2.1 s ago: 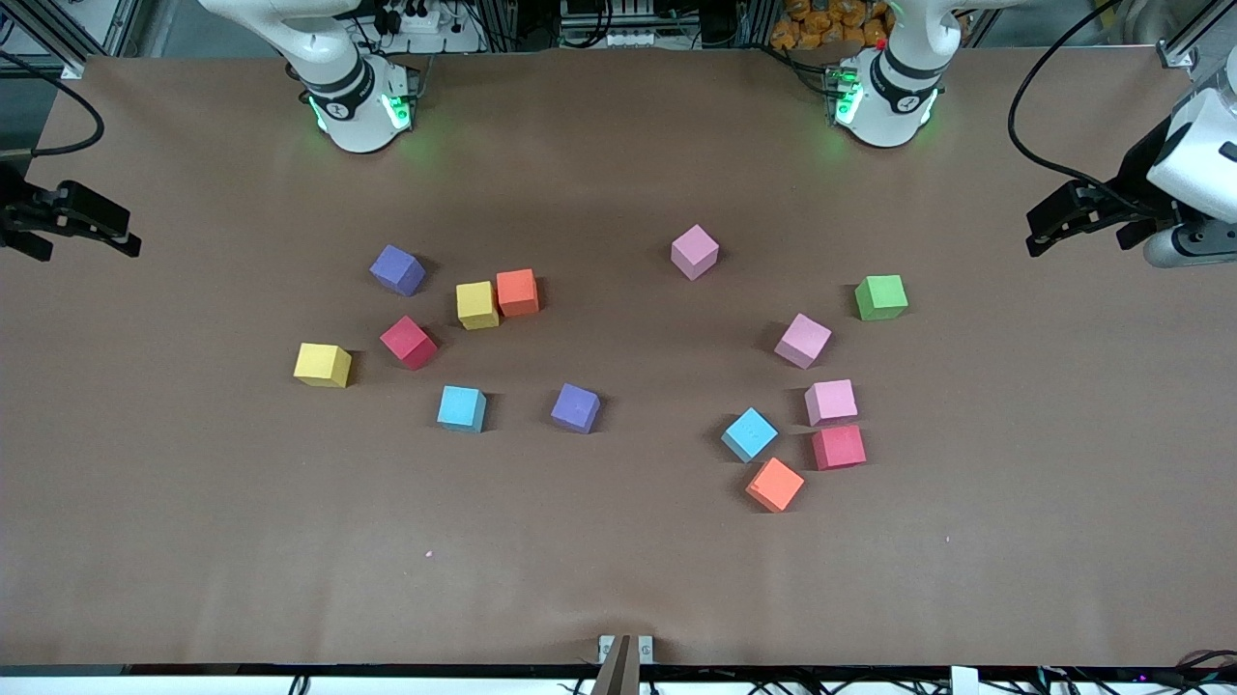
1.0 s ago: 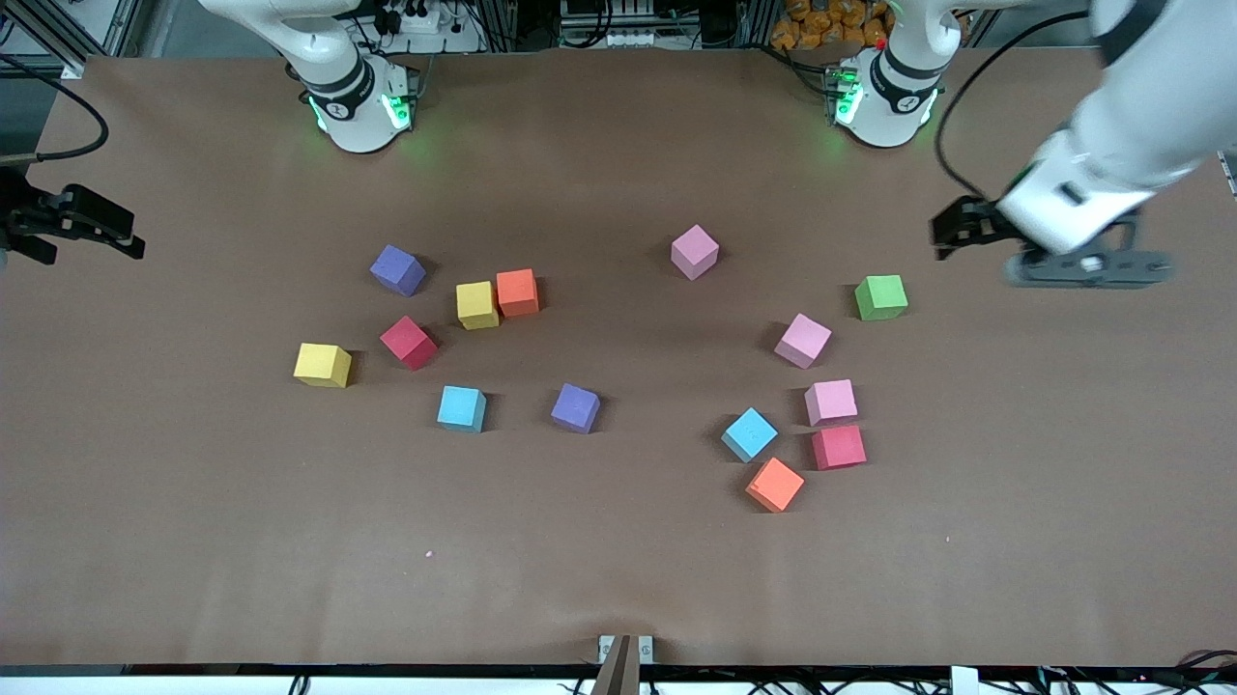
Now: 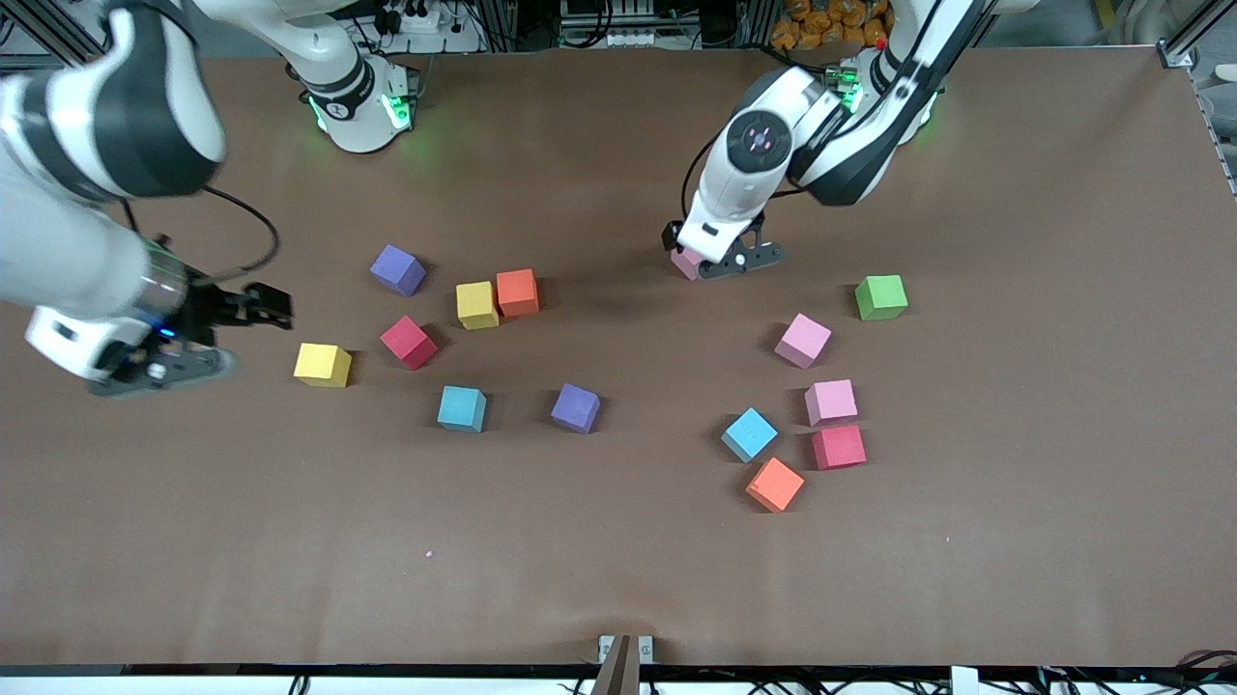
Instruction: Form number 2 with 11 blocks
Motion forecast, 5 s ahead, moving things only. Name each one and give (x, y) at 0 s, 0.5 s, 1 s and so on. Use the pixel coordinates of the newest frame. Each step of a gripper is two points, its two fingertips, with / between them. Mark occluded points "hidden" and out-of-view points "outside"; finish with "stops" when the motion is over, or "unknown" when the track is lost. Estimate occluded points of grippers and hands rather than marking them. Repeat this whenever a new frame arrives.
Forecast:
pink block: (694, 251) (694, 251) (694, 251) (694, 252) (684, 251) (650, 236) (633, 218) stops
robot's left gripper: (680, 249)/(730, 236) (670, 262)/(713, 240) (677, 263)/(715, 236) (677, 265)/(713, 240) (668, 261)/(693, 248) (631, 234)/(659, 228) (615, 208)/(644, 210) (606, 203)/(634, 206) (608, 212)/(638, 213) (606, 224)/(652, 217) (635, 266)/(684, 249)
robot's right gripper: (217, 338)/(287, 322) (330, 347)/(388, 328) (429, 325)/(481, 299) (456, 317)/(506, 296) (446, 305)/(498, 299) (439, 312)/(489, 300) stops

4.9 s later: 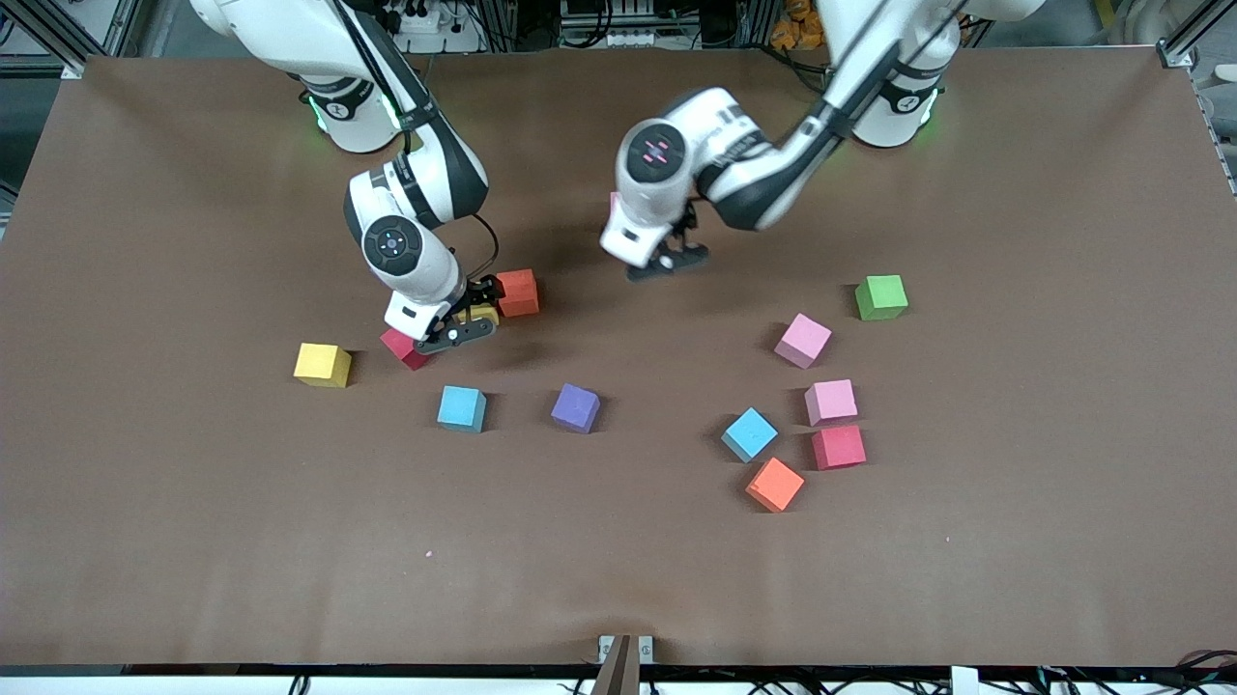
yellow block: (477, 305) (477, 305) (477, 305) (478, 305) (479, 304) (475, 300) (483, 284) hidden (553, 231) (570, 223) (580, 220)
light blue block: (750, 434) (750, 434) (750, 434) (750, 434) (750, 434) (750, 434) (750, 434) (752, 432) (764, 422) (772, 411) (777, 395)
robot's left gripper: (622, 248)/(671, 234) (693, 351)/(739, 323) (739, 417)/(787, 393) (729, 435)/(777, 414) (732, 445)/(775, 418) (734, 449)/(771, 416) (735, 448)/(764, 422) (738, 448)/(762, 427) (754, 439)/(779, 416) (760, 430)/(785, 407) (765, 413)/(789, 390)
robot's right gripper: (442, 316)/(490, 302) (443, 316)/(490, 303) (445, 314)/(492, 300) (446, 312)/(493, 298) (465, 307)/(496, 298) (457, 305)/(485, 294) (476, 281)/(502, 263) (514, 261)/(531, 235) (545, 244)/(552, 215) (566, 237)/(565, 212) (579, 232)/(576, 208)

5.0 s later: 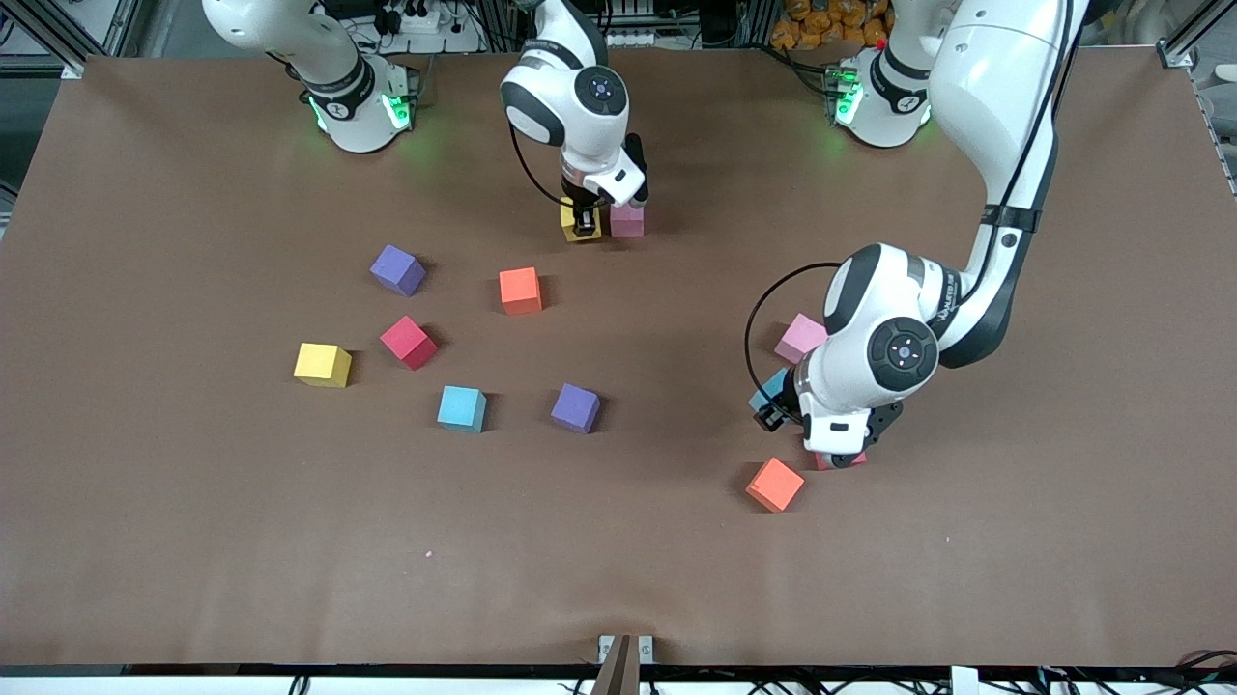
light blue block: (777, 396) (777, 382) (777, 374) (776, 366) (772, 358) (762, 351) (741, 341) (721, 319) (701, 292) (679, 257) (673, 246)
robot's left gripper: (765, 414)/(789, 390) (767, 398)/(791, 375) (766, 390)/(790, 367) (766, 380)/(790, 357) (763, 375)/(786, 350) (753, 369)/(775, 343) (735, 359)/(755, 334) (709, 344)/(726, 317) (695, 311)/(705, 283) (677, 272)/(679, 244) (675, 262)/(673, 234)
robot's right gripper: (579, 232)/(576, 208) (581, 232)/(579, 209) (589, 228)/(588, 204) (592, 230)/(591, 206) (594, 237)/(592, 195) (588, 229)/(589, 185) (513, 291)/(532, 245) (489, 296)/(532, 268) (498, 295)/(545, 279) (496, 298)/(542, 284) (502, 298)/(533, 289)

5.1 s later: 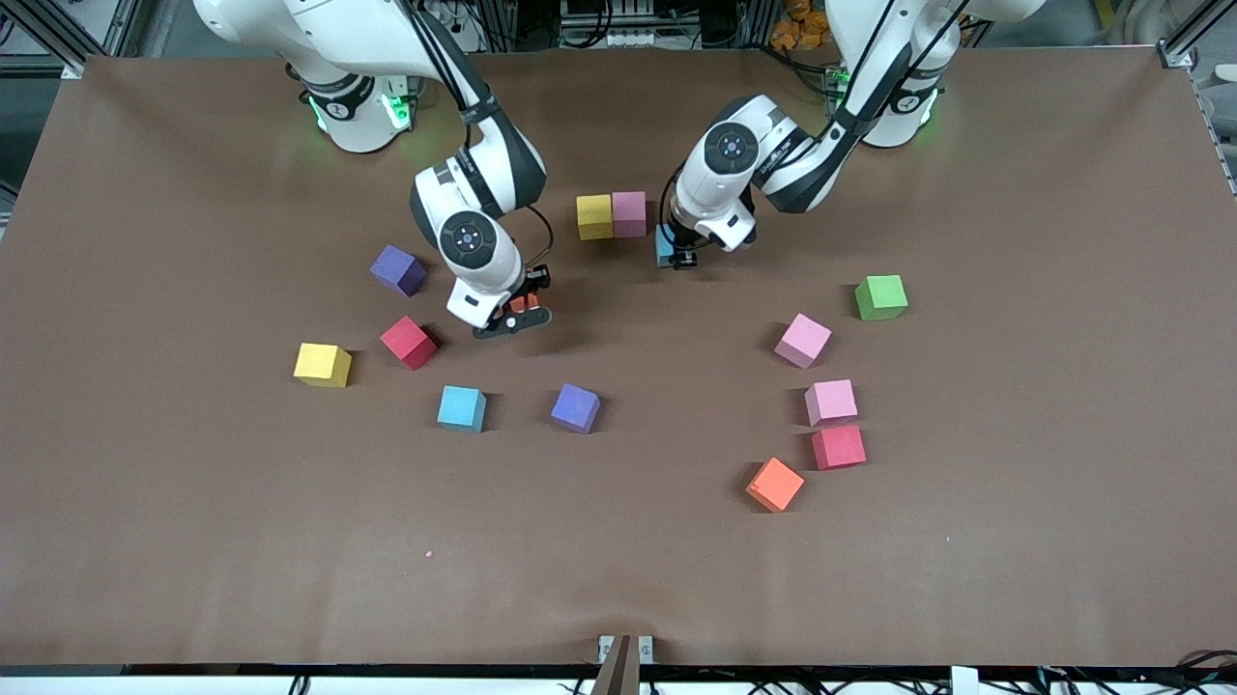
light blue block: (673, 245) (672, 236) (667, 218) (665, 212) (663, 210) (663, 210) (663, 210) (663, 210) (663, 210) hidden hidden
orange block: (518, 295) (522, 303) (531, 309) (533, 309) (534, 309) (534, 309) (541, 306) (560, 298) (587, 288) (622, 276) (657, 264)
robot's left gripper: (674, 261)/(671, 234) (674, 251)/(670, 224) (666, 235)/(663, 208) (664, 230)/(662, 203) (663, 229)/(661, 202) (663, 234)/(661, 193) (660, 235)/(658, 193) (665, 237)/(662, 193) (684, 269)/(685, 222) (734, 334)/(746, 284) (775, 415)/(793, 362)
robot's right gripper: (501, 299)/(532, 290) (506, 308)/(539, 301) (513, 312)/(544, 305) (515, 310)/(547, 303) (515, 310)/(546, 303) (516, 309)/(547, 302) (522, 305)/(554, 299) (539, 295)/(570, 290) (583, 279)/(614, 275) (617, 273)/(647, 269) (634, 266)/(664, 263)

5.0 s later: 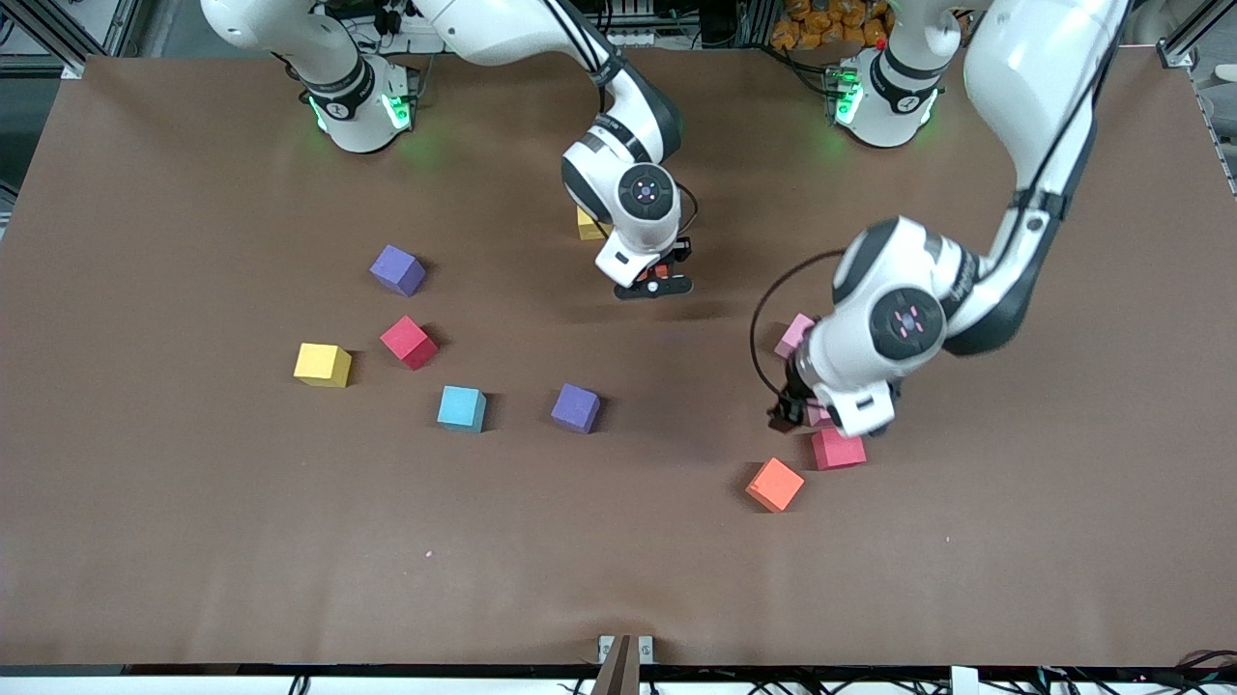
orange block: (775, 485) (775, 485) (775, 485) (775, 485) (775, 485) (775, 485) (775, 485) (775, 485) (774, 484) (766, 460) (731, 411)
robot's left gripper: (774, 413)/(792, 360) (805, 470)/(823, 417) (796, 485)/(815, 434) (785, 502)/(804, 450) (776, 509)/(794, 458) (767, 510)/(787, 461) (767, 510)/(788, 463) (767, 509)/(786, 467) (769, 504)/(782, 477) (758, 476)/(779, 453) (717, 420)/(742, 402)
robot's right gripper: (634, 266)/(663, 263) (641, 257)/(670, 254) (643, 255)/(672, 253) (650, 250)/(679, 248) (652, 249)/(680, 245) (651, 249)/(680, 245) (650, 248)/(679, 245) (642, 245)/(688, 239) (645, 255)/(694, 249) (596, 300)/(650, 303) (530, 364)/(585, 368)

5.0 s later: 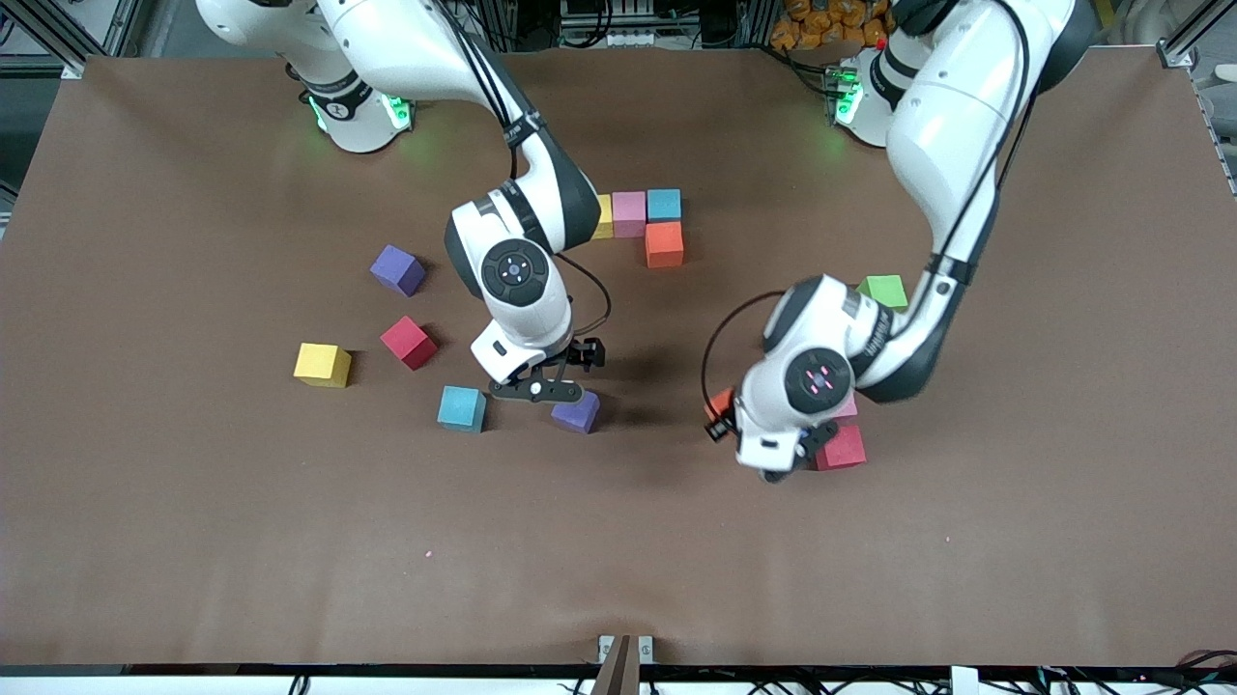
orange block: (731, 411) hidden hidden (677, 297) (672, 287) (668, 281) stops
purple block: (576, 407) (576, 407) (576, 407) (576, 407) (576, 407) (576, 407) (577, 409) (577, 409) (573, 394) (566, 379) (565, 363)
robot's left gripper: (719, 422)/(743, 403) (696, 344)/(721, 330) (672, 306)/(699, 298) (666, 303)/(693, 296) (658, 292)/(685, 288) (653, 285)/(681, 282) (651, 281)/(679, 279) (649, 279)/(677, 276) (642, 278)/(688, 274) (640, 283)/(688, 276) (690, 316)/(739, 300)
robot's right gripper: (530, 363)/(585, 367) (532, 388)/(585, 395) (538, 397)/(588, 407) (539, 403)/(588, 416) (543, 407)/(591, 423) (553, 404)/(600, 420) (561, 407)/(595, 418) (565, 408)/(595, 414) (558, 391)/(589, 390) (547, 381)/(579, 376) (543, 370)/(573, 361)

